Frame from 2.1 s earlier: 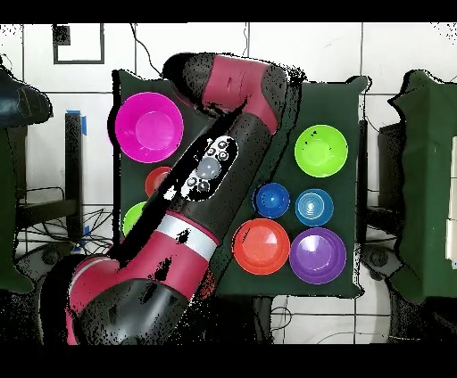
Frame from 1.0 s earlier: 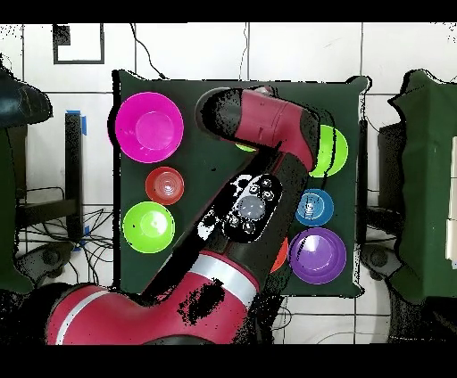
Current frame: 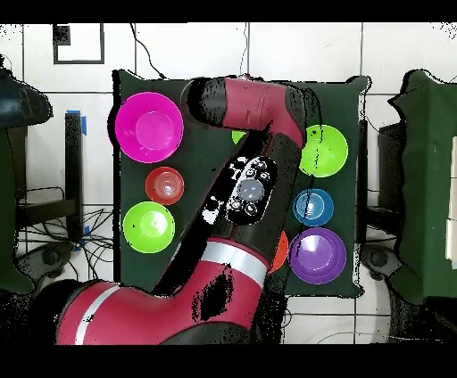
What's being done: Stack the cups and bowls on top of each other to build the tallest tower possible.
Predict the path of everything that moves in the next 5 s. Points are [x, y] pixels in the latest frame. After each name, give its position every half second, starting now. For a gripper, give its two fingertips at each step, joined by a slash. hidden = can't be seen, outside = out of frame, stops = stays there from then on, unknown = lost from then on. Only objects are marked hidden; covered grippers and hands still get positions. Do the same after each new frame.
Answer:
gripper: [257, 90]/[264, 104] [256, 86]/[267, 97] [260, 85]/[273, 94] [263, 94]/[277, 101] [249, 102]/[263, 108] [241, 123]/[255, 127] [243, 148]/[257, 152] [247, 163]/[261, 167] [225, 168]/[239, 170] [205, 179]/[219, 180] [201, 178]/[215, 179]

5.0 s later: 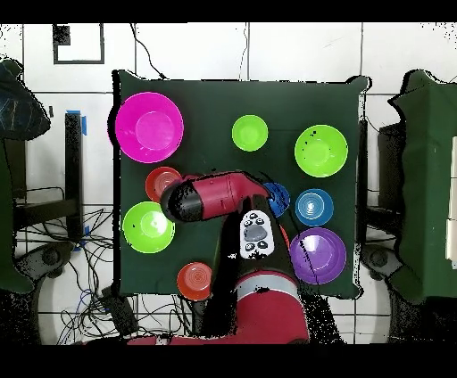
gripper: [201, 178]/[215, 179] [201, 172]/[215, 173] [200, 166]/[214, 167] [206, 164]/[220, 166] [195, 160]/[210, 163] [168, 140]/[182, 143] [144, 125]/[159, 127] [140, 131]/[155, 133] [137, 131]/[152, 133] [127, 121]/[143, 124] [109, 134]/[125, 136]

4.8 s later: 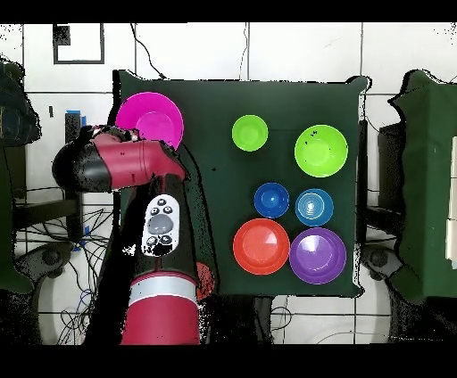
gripper: [115, 126]/[131, 129] [108, 147]/[124, 149] [114, 158]/[130, 160] [118, 163]/[133, 165] [117, 167]/[132, 169] [117, 183]/[131, 184] [124, 188]/[137, 189] [128, 190]/[141, 191] [132, 190]/[145, 191] [132, 188]/[145, 189] [131, 182]/[145, 183]

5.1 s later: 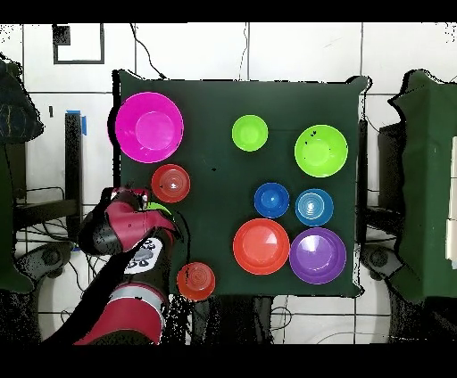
gripper: [131, 182]/[145, 183] [132, 181]/[145, 183] [128, 179]/[142, 181] [131, 183]/[145, 185] [138, 185]/[152, 187] [139, 188]/[153, 190] [142, 192]/[155, 194] [147, 196]/[160, 198] [150, 195]/[163, 197] [151, 195]/[164, 197] [159, 191]/[172, 193]

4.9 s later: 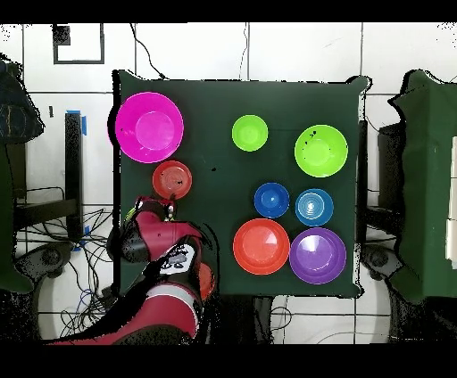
small red bowl: [172, 180] [184, 173] [189, 170] [190, 171] [192, 173] [193, 171] [194, 168] stops
gripper: [155, 193]/[168, 195] [167, 185]/[181, 187] [174, 184]/[187, 186] [175, 183]/[188, 186] [177, 181]/[189, 184] [177, 175]/[189, 178] [178, 170]/[191, 173] [178, 166]/[191, 169] [178, 164]/[190, 167] stops

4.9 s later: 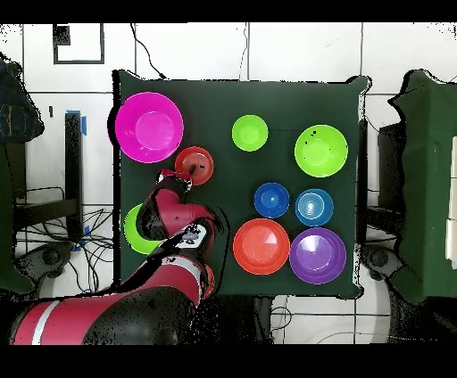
small red bowl: [194, 165] [203, 165] [207, 161] [210, 158] [208, 163] [208, 170] [216, 163] [245, 154] [261, 149] [259, 140] [253, 131]
gripper: [178, 162]/[190, 165] [186, 161]/[186, 161] [190, 153]/[190, 153] [193, 149]/[193, 149] [192, 153]/[192, 153] [188, 164]/[188, 164] [197, 155]/[197, 155] [229, 141]/[229, 141] [250, 139]/[250, 139] [245, 129]/[245, 129] [236, 123]/[236, 123]

